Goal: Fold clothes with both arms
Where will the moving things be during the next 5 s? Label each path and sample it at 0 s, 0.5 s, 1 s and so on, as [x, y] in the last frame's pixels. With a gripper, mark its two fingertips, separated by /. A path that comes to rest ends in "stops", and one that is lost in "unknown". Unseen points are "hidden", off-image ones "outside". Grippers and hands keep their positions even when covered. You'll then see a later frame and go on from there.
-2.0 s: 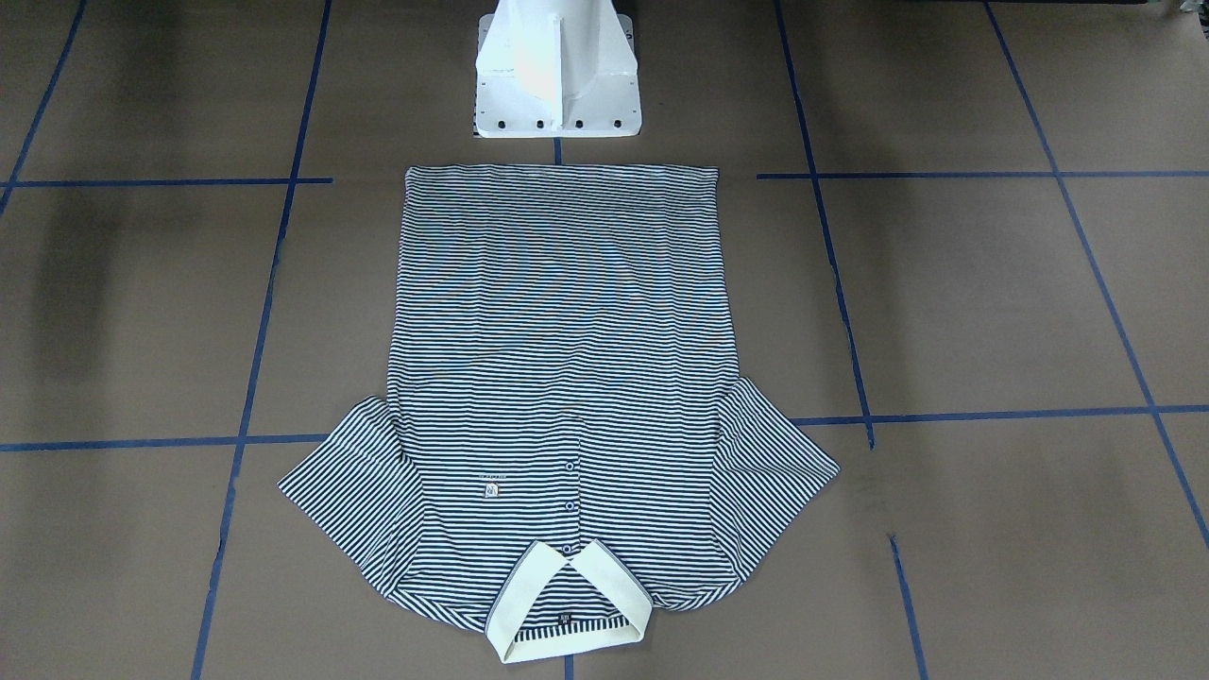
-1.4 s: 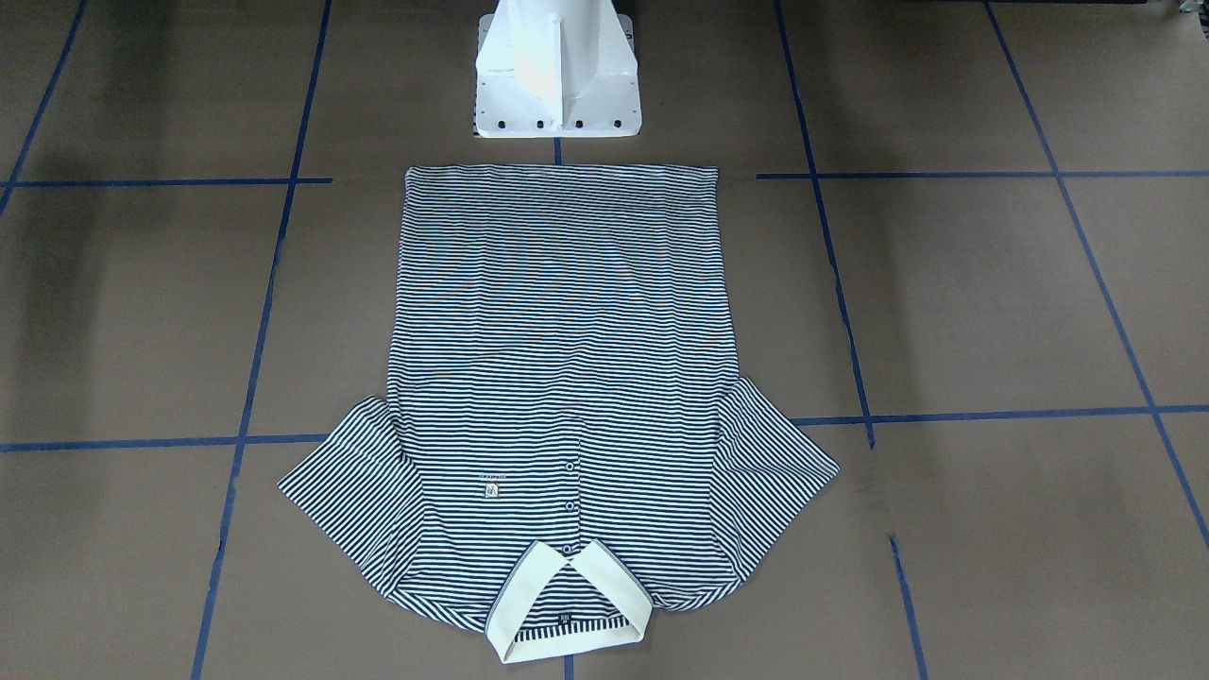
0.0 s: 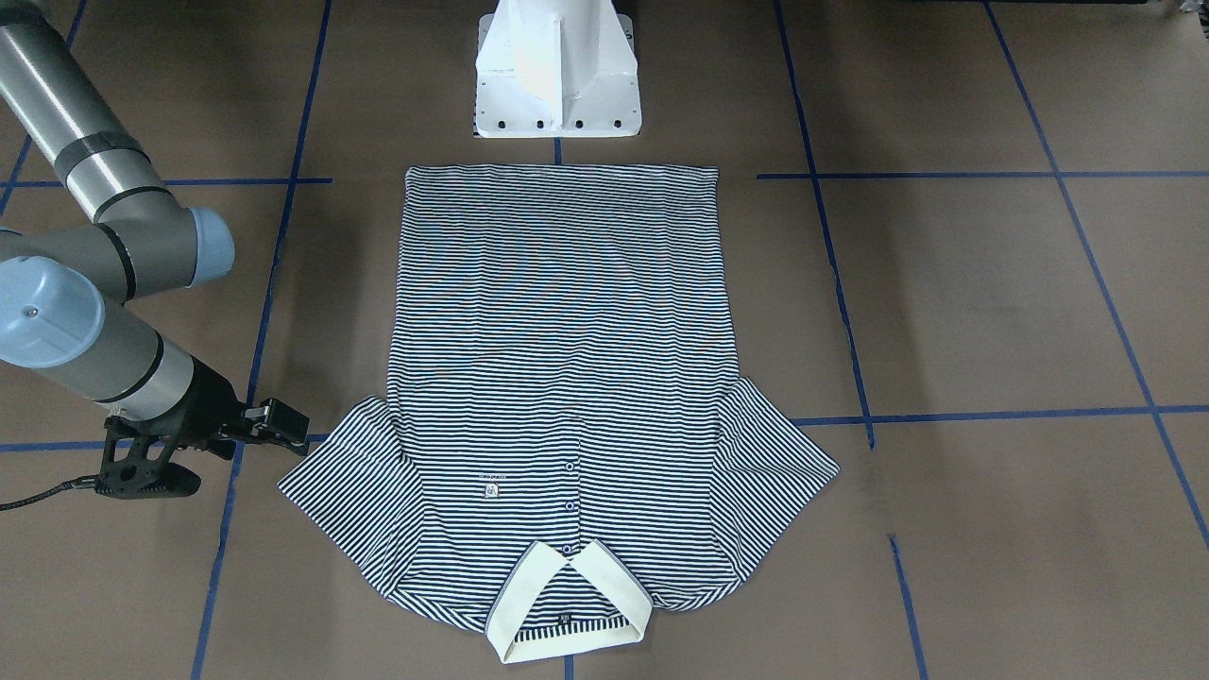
robot's left gripper: outside outside outside outside outside outside outside [1165, 365]/[1097, 334] [972, 405]/[910, 394] [872, 456]/[810, 451] [875, 487]/[822, 484]
robot's right gripper: [305, 447]/[238, 452] [303, 480]/[238, 480] [310, 482]/[258, 482] [299, 481]/[293, 482] [340, 483]/[340, 483] [449, 489]/[449, 489] [470, 518]/[451, 514] [481, 491]/[413, 484] [367, 447]/[301, 441] [256, 469]/[191, 457] [245, 454]/[180, 446]

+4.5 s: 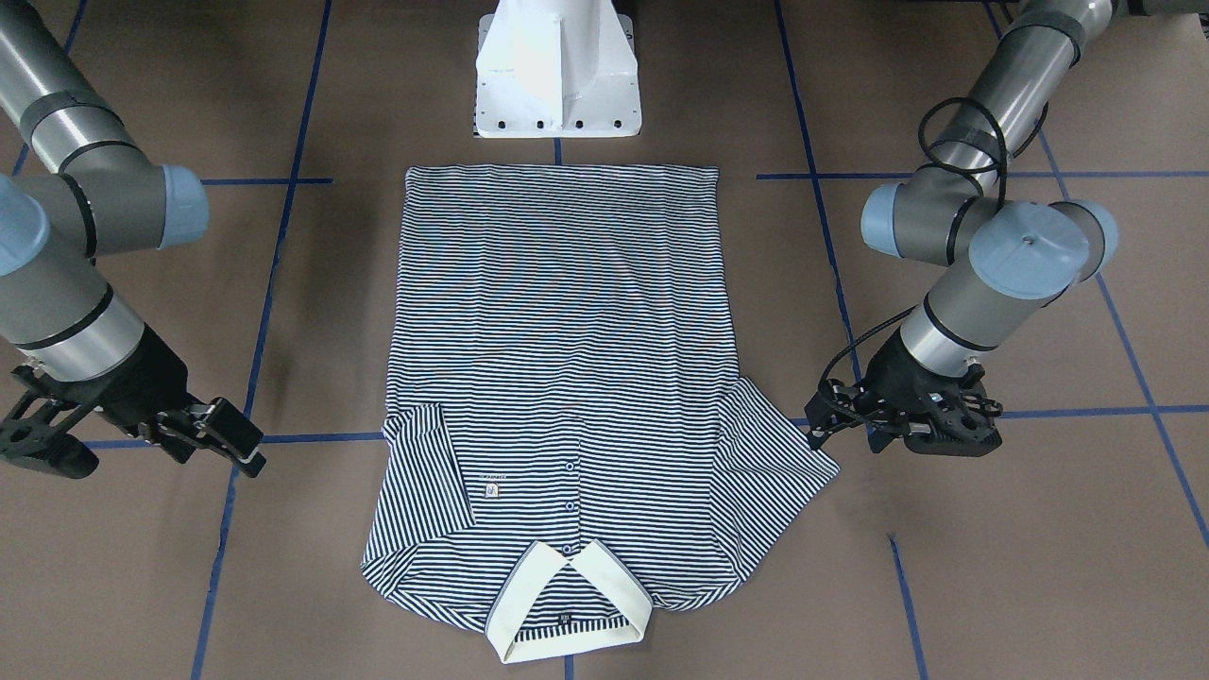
robot's left gripper: [875, 452]/[812, 447] [875, 486]/[821, 482] [855, 488]/[809, 485] [841, 488]/[812, 486] [810, 489]/[809, 489] [747, 482]/[746, 482] [680, 482]/[680, 482] [680, 513]/[679, 514] [698, 505]/[678, 506] [687, 439]/[644, 435] [692, 397]/[653, 390]
robot's right gripper: [263, 469]/[198, 457] [243, 457]/[178, 448] [254, 445]/[190, 439] [254, 445]/[191, 439] [255, 446]/[191, 440] [259, 444]/[195, 439] [260, 444]/[197, 438] [263, 445]/[199, 439] [299, 433]/[235, 430] [406, 345]/[347, 340] [450, 238]/[399, 226]

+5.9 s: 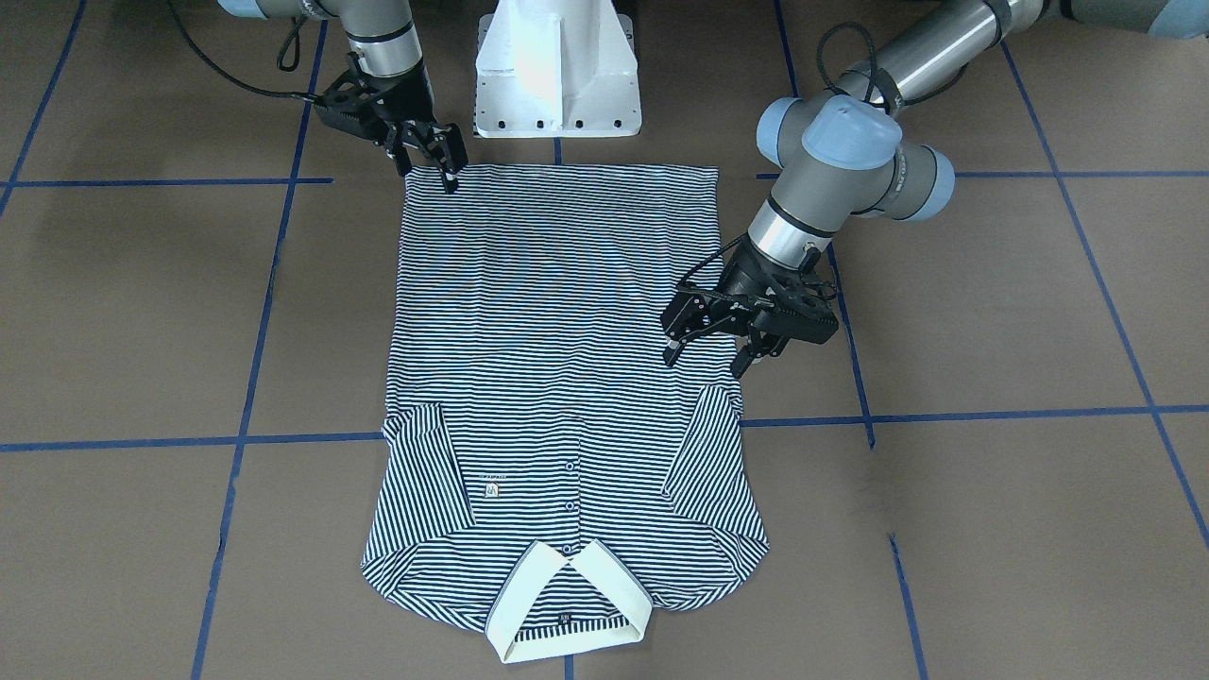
robot's left gripper: [728, 379]/[665, 366] [742, 364]/[678, 348] [746, 359]/[683, 342] [744, 356]/[681, 338] [745, 356]/[682, 338] [748, 353]/[685, 336] [770, 286]/[712, 264] [724, 211]/[673, 202] [718, 186]/[674, 191] [723, 185]/[682, 192] [723, 185]/[692, 191]
robot's right gripper: [452, 192]/[409, 176] [444, 183]/[404, 166] [439, 174]/[401, 157] [432, 177]/[401, 162] [429, 178]/[402, 166] [418, 173]/[418, 173] stops

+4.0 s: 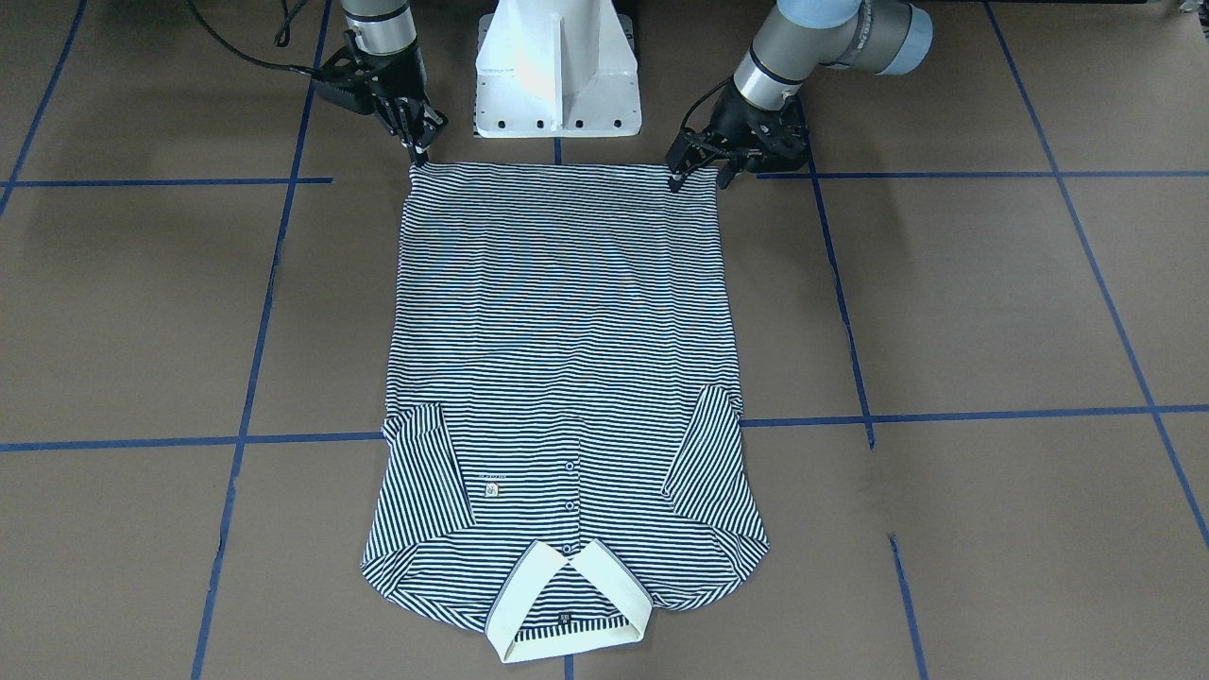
striped polo shirt: [565, 402] [565, 402] [565, 402] [564, 400] [564, 395] [563, 392] [567, 404] [570, 415] [572, 428] [573, 440] [574, 453]
robot's left gripper: [718, 186]/[674, 191] [723, 185]/[682, 192] [723, 185]/[692, 191] [723, 180]/[695, 186] [708, 172]/[707, 172] [686, 122]/[685, 122] [679, 126]/[678, 126] [690, 212]/[689, 212] [748, 358]/[747, 358] [769, 449]/[767, 449] [771, 470]/[770, 471]
robot's right gripper: [422, 165]/[422, 165] [423, 165]/[422, 165] [423, 165]/[422, 165] [422, 165]/[422, 165] [422, 165]/[422, 165] [403, 137]/[403, 137] [393, 123]/[393, 123] [392, 222]/[391, 222] [364, 399]/[363, 399] [367, 489]/[367, 488] [371, 509]/[371, 509]

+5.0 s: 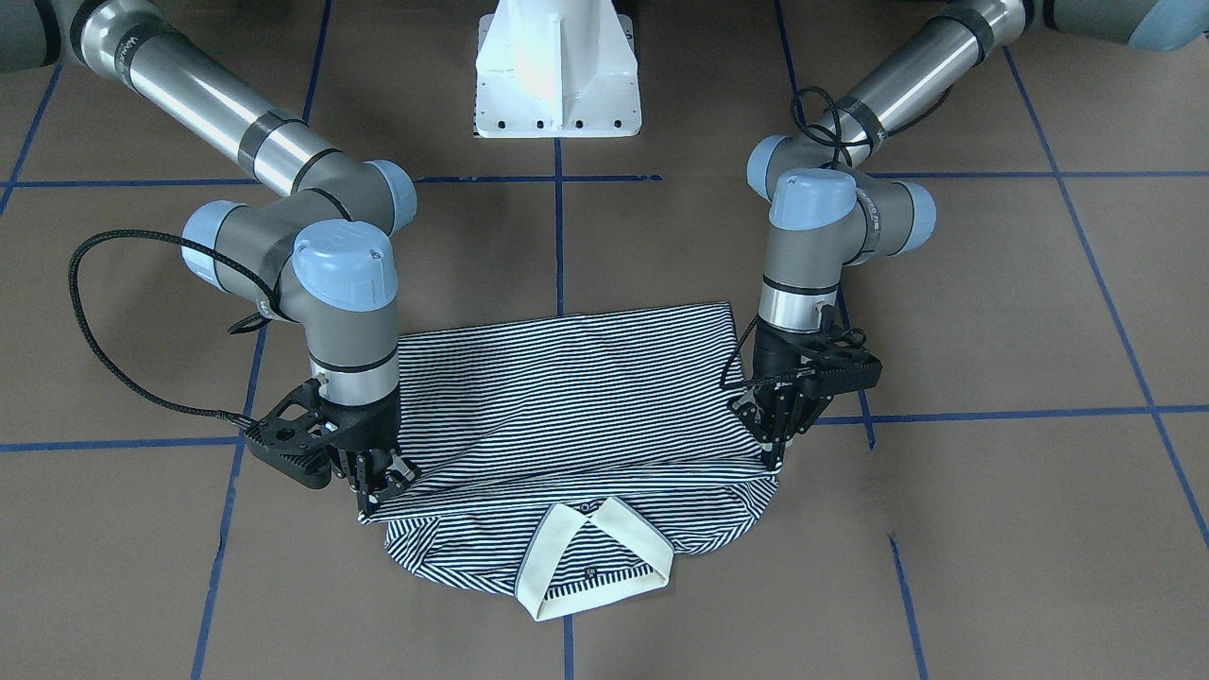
striped polo shirt: [574, 453] [574, 453] [574, 453] [574, 453] [574, 453] [574, 453] [574, 453] [574, 453] [574, 453] [548, 406] [508, 336]
robot's left gripper: [770, 471]/[769, 471] [761, 473]/[758, 473] [774, 470]/[770, 470] [785, 467]/[777, 468] [767, 457]/[754, 458] [770, 454]/[750, 454] stops
robot's right gripper: [372, 509]/[371, 509] [390, 516]/[367, 503] [405, 516]/[378, 501] [410, 511]/[382, 496] [405, 436]/[375, 424] [409, 360]/[376, 345] [408, 357]/[376, 340] [407, 359]/[380, 345] [394, 351]/[394, 350] [392, 273]/[392, 273] [409, 153]/[409, 153]

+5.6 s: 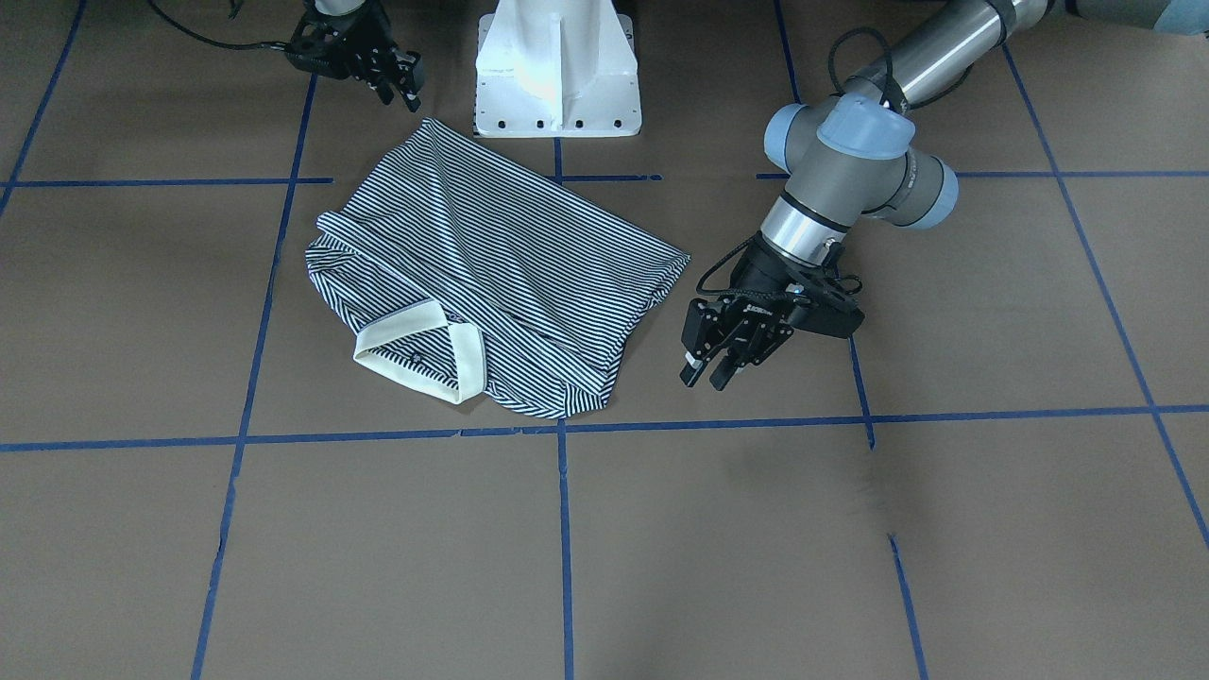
striped polo shirt: [493, 278] [493, 278] [493, 278] [493, 278] [493, 278] [493, 278] [493, 278] [521, 301] [561, 334] [599, 366] [614, 383]
robot's left gripper: [714, 394]/[687, 390] [697, 288]/[667, 282] [688, 263]/[651, 263] [684, 259]/[647, 261] [689, 261]/[654, 264] [691, 266]/[659, 269] [686, 268]/[663, 270] [681, 272]/[680, 272] [724, 338]/[723, 338] [757, 496]/[755, 496] [800, 554]/[762, 559]
robot's right gripper: [415, 111]/[395, 105] [396, 172]/[352, 159] [386, 235]/[341, 221] [389, 251]/[343, 237] [391, 254]/[345, 239] [392, 254]/[345, 240] [394, 254]/[348, 240] [394, 257]/[348, 242] [394, 257]/[348, 242] [394, 258]/[347, 243] [426, 258]/[379, 245]

